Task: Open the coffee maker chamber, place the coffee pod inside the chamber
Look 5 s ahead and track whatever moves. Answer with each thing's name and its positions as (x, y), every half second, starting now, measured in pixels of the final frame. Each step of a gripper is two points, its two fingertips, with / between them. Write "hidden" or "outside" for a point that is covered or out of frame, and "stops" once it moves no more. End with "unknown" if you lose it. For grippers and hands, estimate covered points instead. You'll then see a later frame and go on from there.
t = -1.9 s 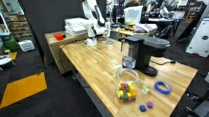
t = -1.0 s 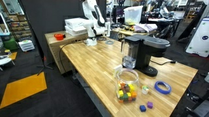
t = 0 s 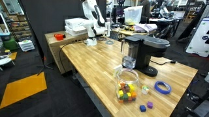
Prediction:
black robot gripper: outside outside outside outside (194, 32)/(196, 43) (188, 31)/(190, 41) (187, 31)/(189, 41) (187, 31)/(188, 41) (184, 31)/(185, 40) (179, 32)/(180, 40) (178, 32)/(179, 39)

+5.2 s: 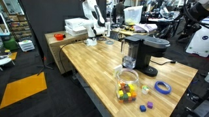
black robot gripper: (178, 32)/(179, 39) (177, 31)/(179, 39) (176, 30)/(179, 38) (176, 29)/(178, 38) (173, 28)/(176, 37) (171, 28)/(174, 37) (171, 28)/(174, 37) (170, 28)/(173, 37) (168, 31)/(171, 40) (166, 37)/(172, 45) (167, 39)/(173, 47)

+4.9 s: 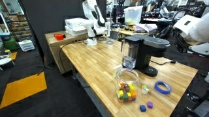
black robot gripper: (167, 39)/(173, 47) (167, 39)/(173, 47) (166, 38)/(171, 46) (166, 35)/(171, 43) (167, 32)/(171, 40) (166, 33)/(171, 41) (164, 36)/(169, 44) (162, 39)/(168, 47) (162, 40)/(167, 48) (161, 43)/(165, 51) (161, 43)/(166, 51)

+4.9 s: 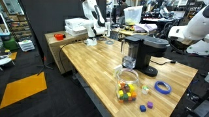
coffee maker lid with grey handle: (156, 43) (156, 43) (156, 43) (156, 43) (156, 43) (156, 43) (156, 43) (156, 42) (155, 42) (154, 41) (153, 40)
black robot gripper: (161, 43)/(166, 51) (161, 42)/(166, 50) (161, 42)/(166, 49) (161, 41)/(165, 49) (160, 41)/(165, 49) (160, 41)/(165, 49) (160, 41)/(165, 49) (159, 40)/(164, 48) (158, 39)/(163, 46) (158, 37)/(163, 44) (157, 36)/(162, 43)

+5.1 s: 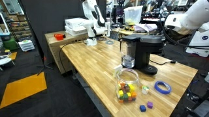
coffee maker lid with grey handle: (153, 40) (154, 37) (150, 33) stops
black robot gripper: (157, 35)/(162, 42) (159, 29)/(164, 35) (159, 33)/(163, 40) (158, 34)/(162, 41) (164, 33)/(170, 40) (170, 38)/(184, 41) (175, 41)/(190, 44) (176, 42)/(191, 49) (168, 46)/(181, 58) (162, 49)/(173, 63) (162, 49)/(173, 64)

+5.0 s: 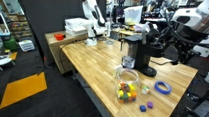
black robot gripper: (162, 49)/(173, 64) (157, 51)/(168, 64) (153, 54)/(165, 66) (153, 57)/(165, 69) (153, 64)/(166, 75) (152, 68)/(165, 79) (151, 71)/(164, 81) (148, 75)/(159, 85) (146, 78)/(156, 88) (146, 79)/(155, 89) (145, 80)/(155, 90)

